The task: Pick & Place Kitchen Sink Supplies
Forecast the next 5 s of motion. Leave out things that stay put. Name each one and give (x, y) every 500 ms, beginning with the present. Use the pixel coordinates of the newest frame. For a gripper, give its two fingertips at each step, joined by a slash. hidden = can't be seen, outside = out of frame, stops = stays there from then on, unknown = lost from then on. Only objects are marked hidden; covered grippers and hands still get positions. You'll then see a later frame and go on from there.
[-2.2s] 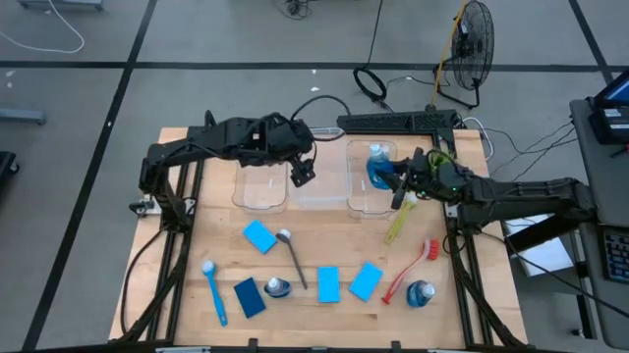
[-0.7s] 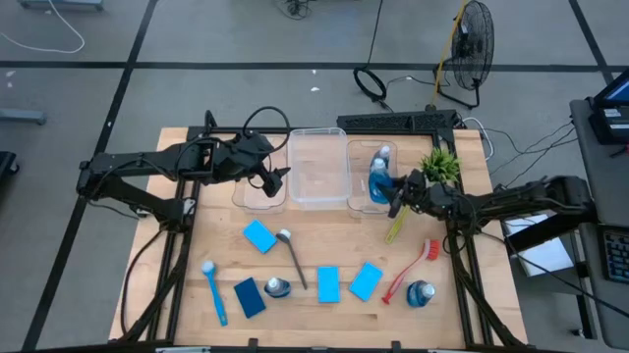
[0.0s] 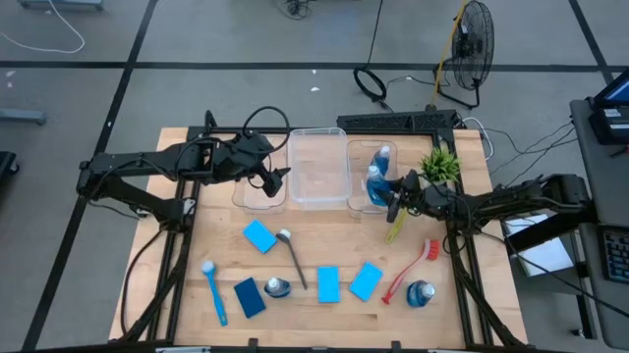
blue dish soap bottle: (377, 187) (377, 187) (377, 189) (376, 191) (375, 193) (375, 199) (375, 200) (374, 206) (372, 203) (377, 199) (378, 199)

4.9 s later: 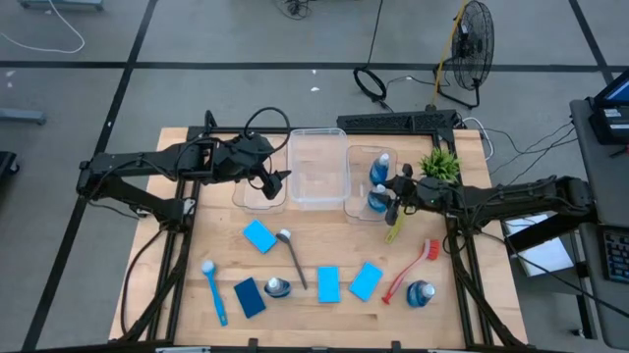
robot's right gripper: (370, 192)/(373, 184) (369, 193)/(373, 183) (375, 180)/(380, 169) (383, 191)/(385, 180) (414, 245)/(410, 238) (442, 292)/(438, 287) (459, 304)/(458, 300) (446, 308)/(453, 307) (438, 316)/(448, 317) (428, 298)/(437, 299) (429, 296)/(442, 295)

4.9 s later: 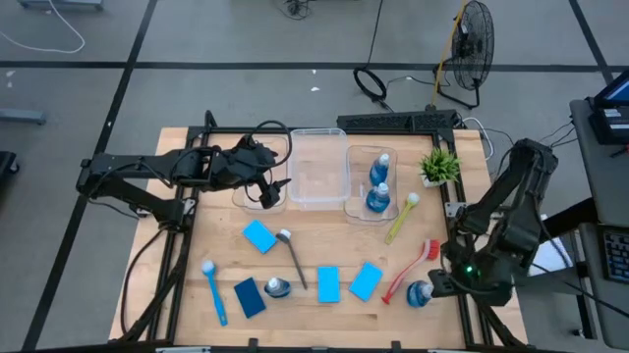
blue dish soap bottle: (420, 294) (420, 294) (420, 294) (418, 297) (417, 301) (417, 301) (418, 301) (420, 295) (424, 282) (420, 271) (404, 239)
robot's right gripper: (433, 296)/(445, 295) (422, 292)/(435, 290) (421, 293)/(435, 290) (414, 299)/(427, 297) (413, 302)/(426, 298) (415, 298)/(426, 296) (416, 297)/(426, 295) (421, 291)/(430, 289) (424, 280)/(433, 278) (417, 274)/(423, 272) (409, 247)/(408, 239)

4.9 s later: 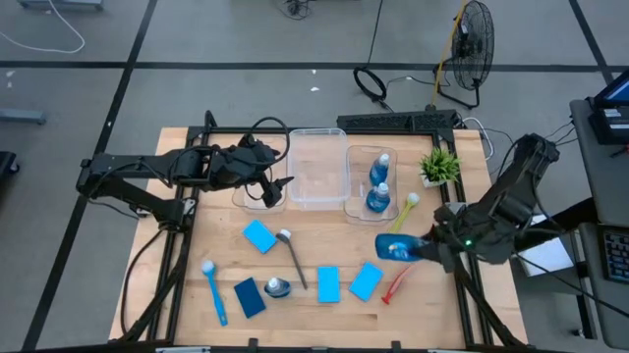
blue dish soap bottle: (404, 248) (404, 215) (404, 182) (403, 159) (391, 158) (379, 157) (373, 158) (370, 163) (369, 166) (367, 169) (366, 172)
robot's right gripper: (409, 252)/(410, 246) (407, 227)/(407, 220) (408, 184)/(410, 179) (405, 165)/(408, 160) (393, 162)/(399, 158) (380, 159)/(385, 157) (373, 157)/(379, 156) (371, 163)/(378, 161) (369, 168)/(376, 165) (365, 172)/(373, 168) (364, 176)/(371, 172)

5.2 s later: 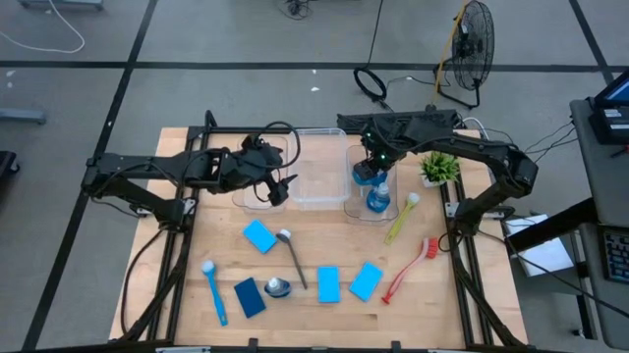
robot's left gripper: (284, 150)/(297, 174) (263, 150)/(275, 172) (253, 153)/(264, 174) (253, 153)/(264, 175) (253, 153)/(264, 175) (253, 153)/(264, 175) (253, 153)/(264, 175) (253, 153)/(264, 174) (253, 153)/(264, 174) (253, 153)/(264, 174) (256, 161)/(265, 183)
robot's right gripper: (363, 175)/(370, 171) (365, 178)/(372, 174) (362, 177)/(370, 174) (362, 180)/(369, 176) (361, 181)/(370, 176) (361, 180)/(370, 175) (364, 175)/(373, 170) (365, 166)/(373, 162) (375, 150)/(381, 145) (391, 148)/(395, 142) (396, 194)/(392, 185)

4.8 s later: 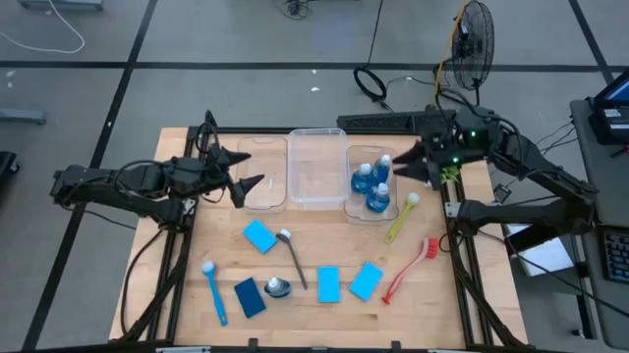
robot's left gripper: (253, 155)/(264, 176) (257, 166)/(265, 188) (257, 166)/(265, 188) (257, 166)/(265, 188) (257, 166)/(265, 188) (258, 165)/(266, 187) (260, 166)/(266, 188) (258, 177)/(266, 203) (260, 211)/(271, 236) (245, 254)/(260, 275) (248, 272)/(260, 297)
robot's right gripper: (392, 172)/(391, 164) (400, 217)/(398, 207) (392, 256)/(391, 245) (384, 261)/(383, 251) (385, 268)/(385, 258) (380, 275)/(380, 266) (378, 276)/(376, 264) (380, 257)/(377, 244) (401, 247)/(393, 235) stops

